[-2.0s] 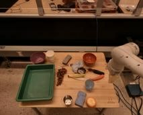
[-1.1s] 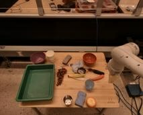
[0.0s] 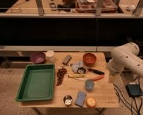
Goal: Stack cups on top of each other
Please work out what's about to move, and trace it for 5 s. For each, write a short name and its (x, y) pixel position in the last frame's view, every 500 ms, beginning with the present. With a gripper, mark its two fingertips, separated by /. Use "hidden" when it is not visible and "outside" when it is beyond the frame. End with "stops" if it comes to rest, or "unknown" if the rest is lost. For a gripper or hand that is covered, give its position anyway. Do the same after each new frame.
robot's right gripper: (109, 82)/(106, 68) (109, 81)/(105, 68) (99, 82)/(93, 68) (88, 86)/(81, 72) (93, 88)/(87, 74) (99, 92)/(92, 79) (98, 92)/(92, 79) (97, 93)/(90, 80) (98, 94)/(90, 81) (98, 96)/(91, 83) (96, 95)/(89, 83)

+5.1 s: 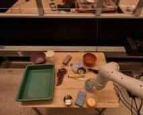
blue plastic cup: (90, 85) (88, 84) (86, 83) (83, 84) (75, 90) (67, 98) (66, 99) (67, 98) (67, 97) stops
robot's right gripper: (95, 95)/(88, 83) (90, 94)/(86, 88) (86, 90)/(85, 89) (86, 86)/(85, 85) (77, 93)/(77, 92) (70, 102)/(69, 102) (70, 103)/(69, 102) (70, 101)/(69, 100) (70, 100)/(69, 99) (74, 102)/(67, 96) (78, 105)/(65, 92)

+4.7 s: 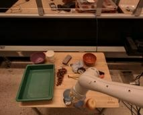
blue plastic cup: (68, 96) (68, 98) (68, 98) stops
robot's right gripper: (76, 103)/(66, 94) (78, 105)/(65, 92) (78, 105)/(65, 91) (78, 106)/(65, 92) (76, 104)/(67, 95) (75, 104)/(67, 96) (74, 106)/(66, 98) (74, 106)/(66, 99) (73, 107)/(65, 100) (72, 107)/(65, 101) (69, 103)/(68, 103)

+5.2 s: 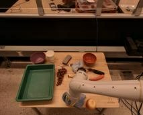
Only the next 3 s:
blue plastic cup: (68, 98) (71, 88) (71, 77) (66, 65) (60, 54) (55, 50) (55, 50)
shiny metal cup: (68, 100) (71, 90) (71, 79) (67, 67) (60, 56) (56, 52) (56, 52)
robot's right gripper: (69, 102)/(68, 102) (72, 92)/(71, 92) (72, 82)/(71, 82) (67, 70)/(67, 69) (60, 58)/(59, 57) (57, 54)/(56, 54) (57, 54)/(56, 53)

